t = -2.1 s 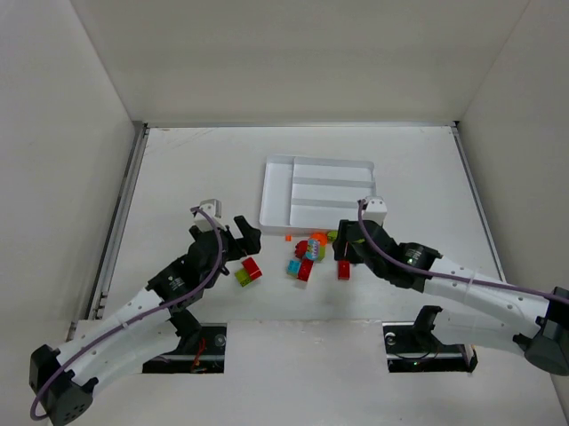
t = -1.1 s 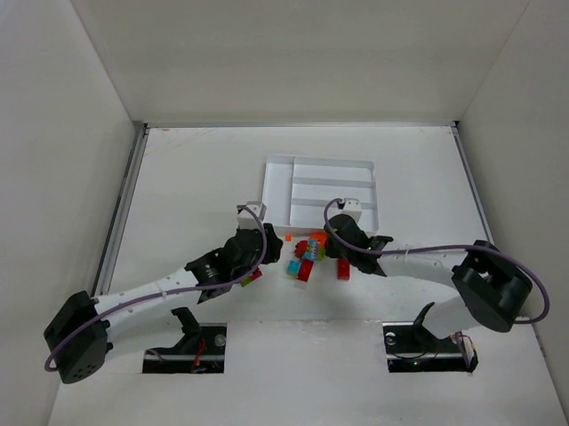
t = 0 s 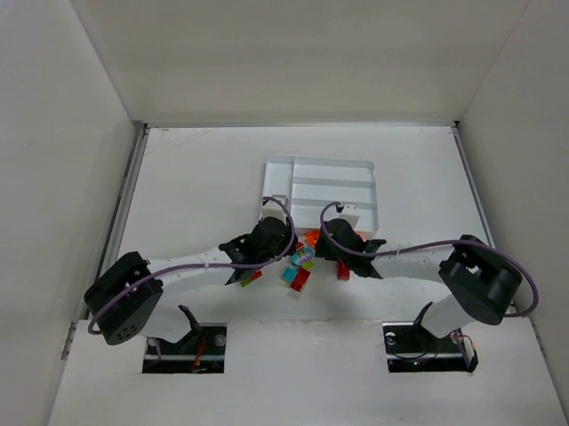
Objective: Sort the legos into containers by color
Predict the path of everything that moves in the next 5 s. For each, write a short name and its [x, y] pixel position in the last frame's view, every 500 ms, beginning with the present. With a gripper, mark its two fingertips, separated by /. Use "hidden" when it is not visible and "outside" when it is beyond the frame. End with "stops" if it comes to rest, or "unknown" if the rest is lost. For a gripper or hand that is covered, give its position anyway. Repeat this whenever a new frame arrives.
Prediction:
round orange piece: [313, 238] [313, 238] [313, 237] [317, 209] [295, 192] [277, 209] hidden [273, 219] hidden [273, 219] hidden
printed teal oval piece with lime brick: [303, 258] [310, 264] stops
small rounded red brick: [297, 248] [302, 255] stops
robot's left gripper: [288, 237]/[297, 238] [293, 245]/[301, 247] [283, 241]/[297, 243] [281, 237]/[293, 239] [255, 217]/[268, 215] [258, 230]/[270, 229] [281, 236]/[294, 237] [288, 238]/[294, 239] [287, 220]/[293, 220] [268, 203]/[277, 202] [269, 204]/[283, 204]
robot's right gripper: [316, 245]/[329, 246] [316, 236]/[325, 238] [320, 236]/[320, 236] [331, 200]/[331, 200] [302, 190]/[302, 190] [280, 205]/[290, 206] [323, 213]/[334, 214] [332, 218]/[342, 219] [339, 225]/[349, 227] [334, 235]/[347, 236] [331, 241]/[348, 241]

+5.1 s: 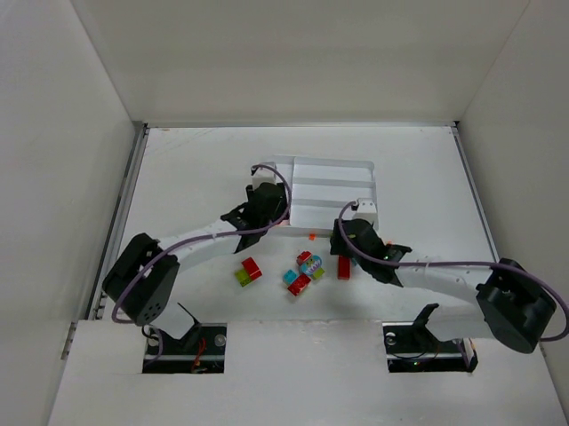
robot's left gripper: [268, 204]/[284, 203] [253, 166]/[280, 158] [236, 155]/[260, 143] [241, 169]/[263, 157] [249, 217]/[275, 209] [253, 221]/[281, 216] [250, 220]/[279, 215] [254, 222]/[283, 220] [262, 232]/[293, 236] [280, 236]/[301, 241] [276, 228]/[294, 231]
robot's right gripper: [332, 239]/[348, 239] [336, 237]/[344, 236] [337, 230]/[343, 230] [328, 221]/[334, 221] [326, 237]/[332, 236] [322, 242]/[336, 241] [326, 240]/[330, 240] [314, 207]/[318, 207] [329, 220]/[334, 220] [343, 244]/[351, 245] [344, 247]/[344, 247]

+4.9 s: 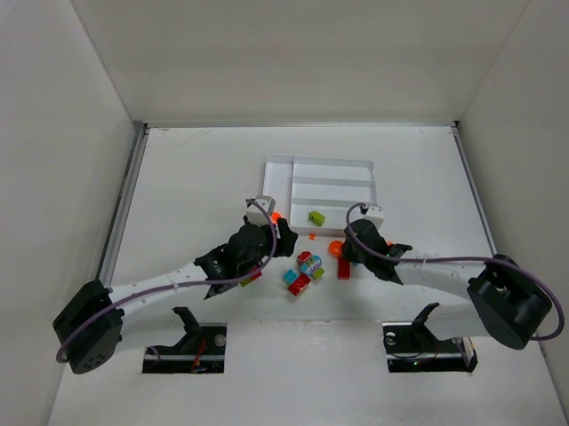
round orange piece: [336, 248] [336, 241] [338, 233] [285, 204] [282, 204] stops
square teal brick: [290, 277] [290, 277] [290, 277] [290, 277] [290, 277] [290, 277] [290, 277] hidden [288, 265] [294, 255] [297, 249]
robot's left gripper: [277, 230]/[296, 234] [274, 226]/[291, 229] [266, 225]/[283, 227] [244, 226]/[260, 225] [242, 235]/[259, 234] [258, 250]/[275, 253] [255, 246]/[272, 248] [254, 245]/[272, 247] [255, 244]/[279, 245] [277, 246]/[299, 244] [284, 243]/[299, 238]
robot's right gripper: [343, 247]/[345, 247] [341, 247]/[345, 248] [344, 234]/[344, 234] [290, 204]/[290, 204] [284, 203]/[292, 203] [305, 261]/[319, 256] [292, 292]/[313, 283] [285, 289]/[305, 280] [287, 276]/[306, 267] [291, 260]/[308, 252] [291, 257]/[307, 250]

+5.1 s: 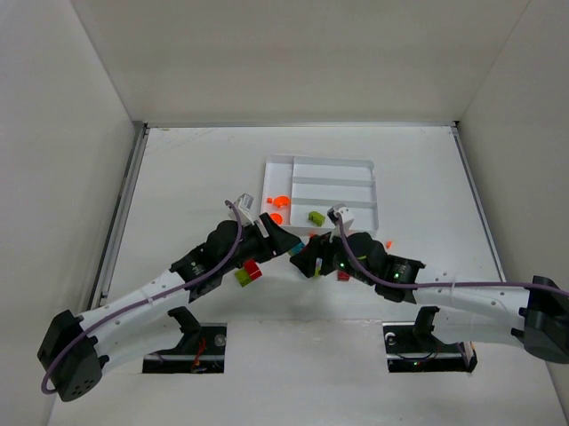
long red brick: hidden [305, 250] [305, 249] hidden [311, 190] [315, 192] stops
square teal brick: [297, 248] [297, 245] [292, 244] [279, 242] [272, 240] [274, 243] [278, 238] [286, 243] [288, 242] [287, 239] [289, 223]
long lime green brick: [294, 256] [294, 254] [291, 253] [280, 251] [274, 249] [276, 253] [279, 248] [284, 253] [285, 253] [285, 251] [284, 234]
robot's left gripper: [284, 244]/[299, 239] [288, 243]/[297, 239] [282, 245]/[290, 240] [272, 240]/[280, 236] [260, 237]/[270, 234] [264, 241]/[274, 238] [270, 236]/[279, 233] [280, 241]/[289, 237] [282, 242]/[291, 239] [272, 235]/[287, 230] [265, 238]/[279, 237]
robot's right gripper: [291, 257]/[308, 250] [291, 255]/[307, 248] [299, 246]/[314, 240] [307, 204]/[325, 205] [304, 185]/[323, 189] [307, 182]/[329, 187] [303, 220]/[316, 216] [286, 254]/[300, 242] [282, 251]/[291, 243] [283, 246]/[290, 240] [285, 222]/[293, 221]

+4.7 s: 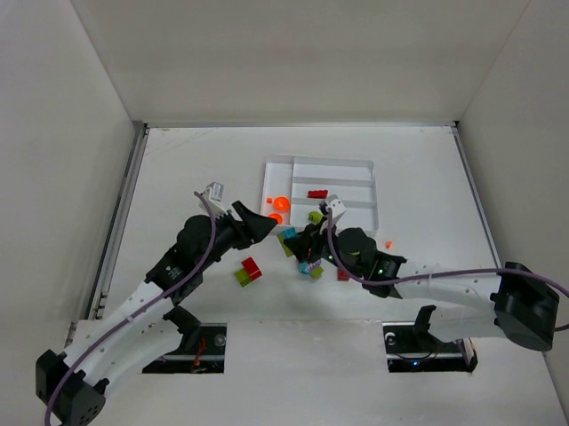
square teal brick: [290, 233] [288, 217] [286, 215] [284, 216] [303, 199] [320, 185] [328, 179] [334, 173] stops
long lime green brick: [286, 245] [283, 227] [280, 223] [276, 223] [273, 223] [278, 220] [290, 216] [301, 212] hidden hidden [300, 216]
robot's left gripper: [262, 225]/[276, 220] [269, 241]/[288, 242] [272, 232]/[286, 232] [275, 229]/[282, 229] [270, 229]/[276, 229] [278, 235]/[285, 235] [293, 231]/[300, 231] [298, 219]/[305, 219] [299, 213]/[306, 214] [293, 216]/[308, 217] [273, 207]/[288, 207]
robot's right gripper: [285, 239]/[292, 235] [283, 218]/[291, 217] [281, 218]/[288, 218] [276, 220]/[283, 221] [296, 206]/[301, 207] [327, 170]/[334, 174] [334, 168]/[341, 172] [339, 169]/[351, 176] [327, 203]/[341, 207] [323, 218]/[333, 220] [298, 249]/[317, 243]

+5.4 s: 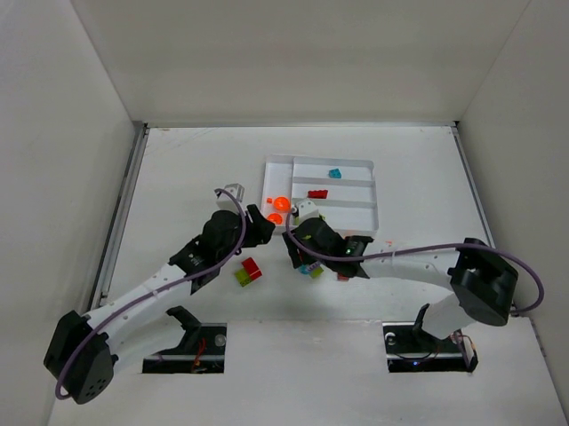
printed teal oval piece with lime brick: [312, 266] [309, 271] [310, 246] [310, 229] [305, 232] [303, 233] [300, 234] [297, 235] [295, 236] [295, 228] [295, 219]
small rounded red brick: [304, 257] hidden hidden [305, 215] [299, 218] [300, 214] [320, 203] [337, 195] [338, 186] stops
robot's left gripper: [258, 224]/[273, 224] [248, 222]/[263, 220] [253, 225]/[269, 224] [280, 231]/[301, 235] [285, 227]/[307, 232] [294, 227]/[304, 229] [291, 226]/[301, 228] [289, 228]/[298, 230] [287, 230]/[296, 231] [283, 225]/[293, 226] [284, 212]/[292, 210]
robot's right gripper: [290, 252]/[308, 243] [297, 259]/[305, 254] [303, 234]/[312, 231] [306, 213]/[314, 214] [302, 215]/[310, 216] [299, 217]/[306, 218] [330, 189]/[336, 192] [342, 192]/[348, 196] [341, 183]/[347, 188] [339, 171]/[349, 180] [326, 199]/[337, 203]

